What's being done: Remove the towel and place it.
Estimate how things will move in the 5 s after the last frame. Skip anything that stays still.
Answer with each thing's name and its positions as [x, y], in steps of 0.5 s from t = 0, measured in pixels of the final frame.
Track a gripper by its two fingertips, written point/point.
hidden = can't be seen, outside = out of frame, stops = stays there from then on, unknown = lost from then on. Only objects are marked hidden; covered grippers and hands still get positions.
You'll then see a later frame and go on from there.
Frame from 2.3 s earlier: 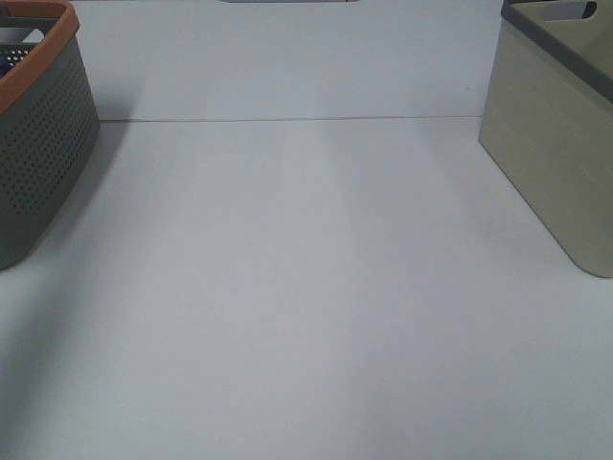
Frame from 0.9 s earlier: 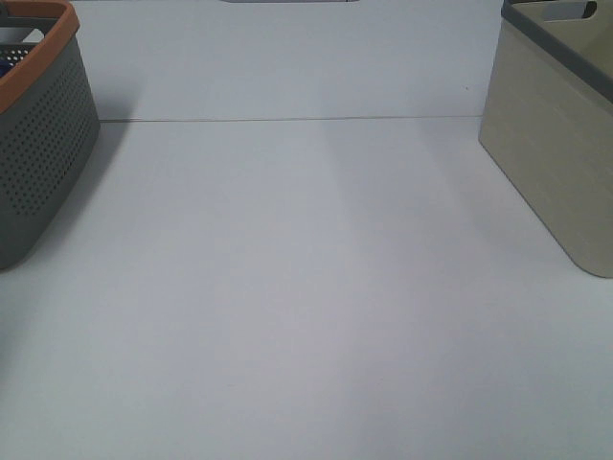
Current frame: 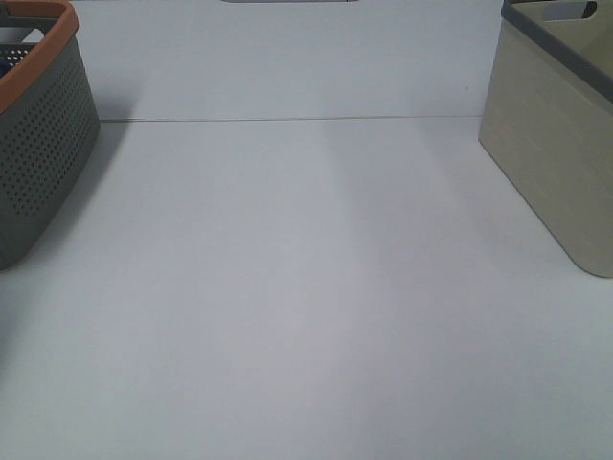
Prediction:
brown towel: hidden hidden hidden hidden hidden hidden hidden hidden hidden [65, 71] [134, 79]

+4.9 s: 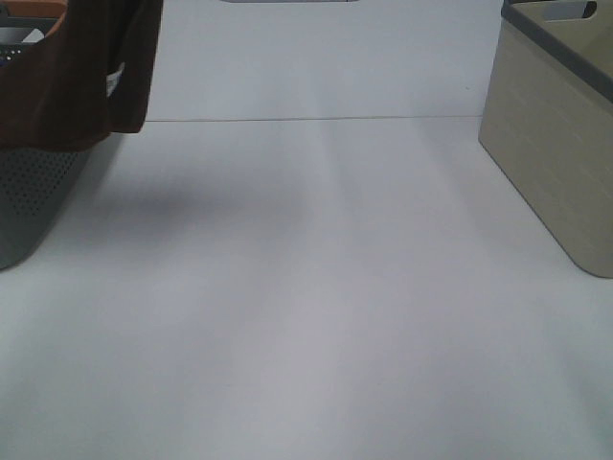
brown towel: [86, 79] [263, 80] [259, 93] [299, 95] [326, 103] [339, 109] [343, 109] stops
right gripper: outside outside [562, 100]/[561, 109] [484, 37]/[483, 44] [426, 23]/[425, 30] [402, 30]/[401, 37] [347, 34]/[343, 40] [350, 3]/[345, 4] [368, 19]/[370, 19] [372, 77]/[374, 82] [371, 124]/[371, 132]

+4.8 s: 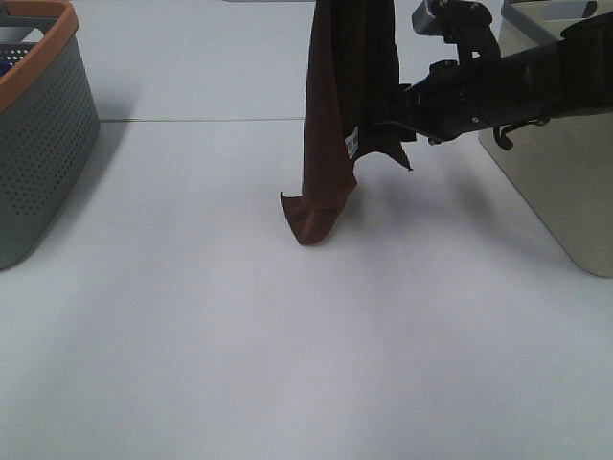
brown towel: [346, 107] [346, 107] [347, 107] [338, 111] [324, 117] [302, 106] [279, 95] [259, 86] [268, 113] [276, 141] [290, 176]
right gripper: [370, 108]/[371, 115] [372, 147]/[372, 156] [378, 154]/[379, 162] [390, 138]/[392, 146] [404, 115]/[407, 124] outside outside outside outside outside [418, 186]/[425, 192]

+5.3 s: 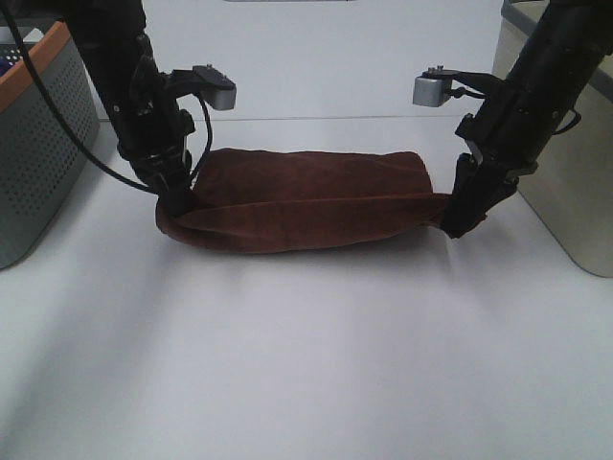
brown towel: [301, 201] [308, 219] [312, 233] [314, 257] stops
left gripper: [173, 212]/[182, 214] [165, 251]/[173, 253] [172, 257]/[180, 260] [165, 272]/[178, 283] [154, 248]/[193, 270] [147, 156]/[198, 171] [89, 53]/[152, 65] [8, 2]/[71, 18] outside outside outside
right gripper: [444, 229]/[453, 235] [458, 284]/[467, 290] [460, 310]/[469, 315] [448, 315]/[478, 308] [439, 300]/[486, 303] [419, 164]/[473, 175] [415, 57]/[473, 76] outside outside outside outside

